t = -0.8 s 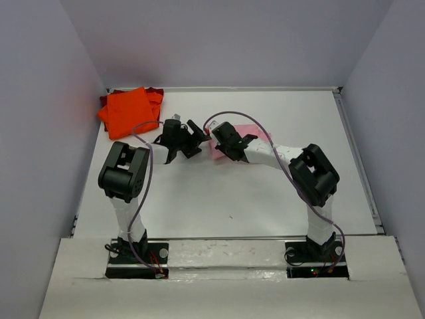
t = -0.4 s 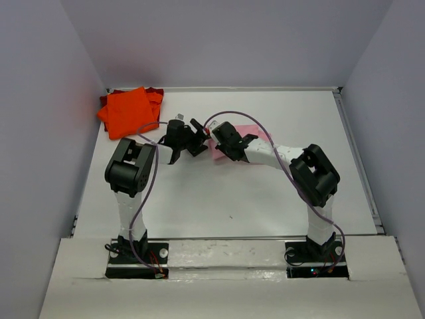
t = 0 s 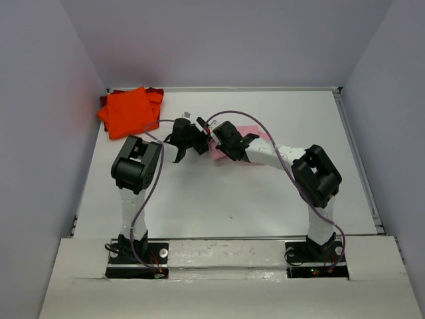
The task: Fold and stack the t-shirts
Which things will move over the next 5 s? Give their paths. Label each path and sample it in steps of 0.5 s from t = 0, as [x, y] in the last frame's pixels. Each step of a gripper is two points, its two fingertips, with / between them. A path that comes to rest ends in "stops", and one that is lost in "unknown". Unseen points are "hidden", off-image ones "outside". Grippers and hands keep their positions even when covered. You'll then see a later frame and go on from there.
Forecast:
pink t-shirt: [240, 144] [241, 145] [241, 147] [214, 133] [198, 117] [179, 109] [158, 102] [148, 94] [140, 92] [135, 91] [133, 100]
robot's left gripper: [213, 145]/[222, 133] [223, 144]/[228, 138] [226, 143]/[226, 143] [199, 127]/[199, 127] [186, 105]/[186, 105] [160, 105]/[160, 105] [149, 90]/[149, 90] [139, 82]/[139, 82] [129, 83]/[129, 83] [125, 79]/[125, 79] [118, 91]/[118, 91]
robot's right gripper: [236, 150]/[236, 150] [237, 151]/[237, 151] [237, 153]/[239, 150] [236, 168]/[252, 160] [235, 182]/[250, 175] [231, 188]/[245, 180] [230, 191]/[243, 183] [230, 194]/[244, 187] stops

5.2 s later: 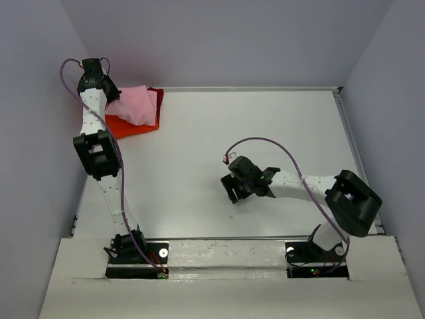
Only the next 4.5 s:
pink t-shirt: [132, 105] [132, 109] [129, 109] [125, 113] stops
robot's left gripper: [118, 98]/[118, 98] [117, 114]/[121, 112] [107, 94]/[114, 89] [120, 75]/[120, 75] [148, 104]/[148, 104] [150, 112]/[150, 112] [149, 111]/[148, 101] [144, 97]/[144, 86] [152, 69]/[167, 63] [168, 128]/[190, 126]
robot's right gripper: [229, 197]/[242, 189] [229, 198]/[242, 190] [229, 198]/[241, 190] [228, 199]/[240, 191] [228, 199]/[240, 191] [228, 199]/[240, 191] [228, 199]/[240, 191] [228, 200]/[240, 192] [228, 194]/[241, 185] [229, 180]/[245, 172]

